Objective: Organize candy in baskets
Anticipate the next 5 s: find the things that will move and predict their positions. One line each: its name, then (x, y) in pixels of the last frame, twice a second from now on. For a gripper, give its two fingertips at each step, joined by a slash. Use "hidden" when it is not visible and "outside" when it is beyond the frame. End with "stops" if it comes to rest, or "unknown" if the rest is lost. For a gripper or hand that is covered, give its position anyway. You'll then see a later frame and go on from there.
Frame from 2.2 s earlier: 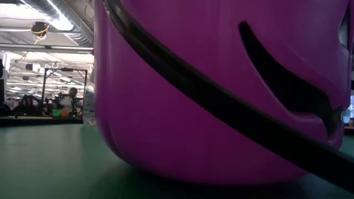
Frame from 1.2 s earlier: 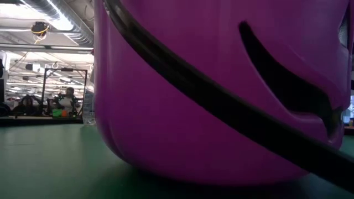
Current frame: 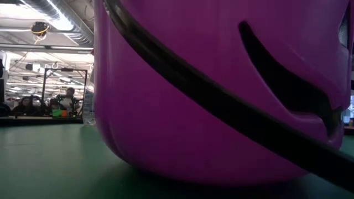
left gripper: outside outside (141, 115)/(149, 109) (141, 115)/(149, 109) (141, 115)/(149, 109) (141, 115)/(149, 109) (141, 115)/(149, 110) (141, 116)/(147, 112) (135, 111)/(140, 109) (127, 106)/(132, 103) outside

